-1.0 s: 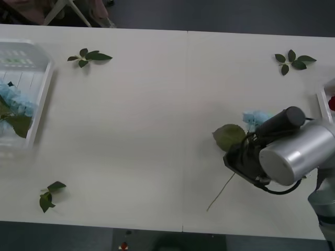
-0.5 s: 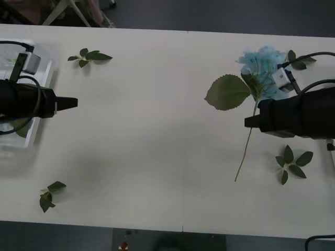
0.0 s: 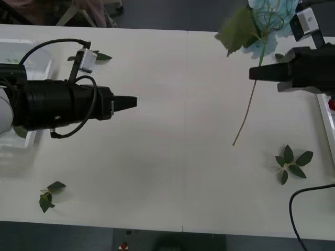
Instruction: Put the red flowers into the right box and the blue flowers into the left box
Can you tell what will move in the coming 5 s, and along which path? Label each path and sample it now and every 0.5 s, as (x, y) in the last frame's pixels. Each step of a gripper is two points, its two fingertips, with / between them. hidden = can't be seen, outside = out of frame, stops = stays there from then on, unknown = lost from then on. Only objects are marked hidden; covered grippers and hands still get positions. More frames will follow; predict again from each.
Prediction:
blue flower with stem: (260, 40) (216, 16) (210, 14) (210, 14) (210, 14) (209, 16) (164, 8) (82, 15) (18, 25) (10, 44) (15, 64)
left gripper: (136, 101)/(136, 104) (180, 83)/(177, 88) (194, 77)/(190, 83) (221, 70)/(215, 76) (214, 72)/(213, 74) (211, 71)/(210, 73) (167, 54)/(167, 56) (82, 50)/(82, 52) outside outside outside
right gripper: (250, 73)/(250, 76) (209, 32)/(208, 37) (202, 29)/(201, 35) (202, 29)/(201, 35) (202, 29)/(201, 35) (206, 25)/(198, 35) (210, 21)/(196, 38) (236, 24)/(222, 41) (292, 60)/(281, 56) (314, 69)/(307, 62) (326, 69)/(323, 66)

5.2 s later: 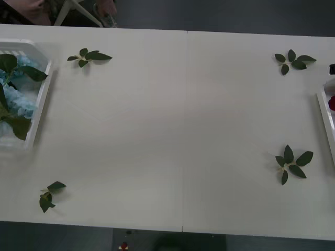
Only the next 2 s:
left gripper: outside outside (64, 66)/(63, 69) (110, 98)/(92, 81) (133, 120)/(113, 89)

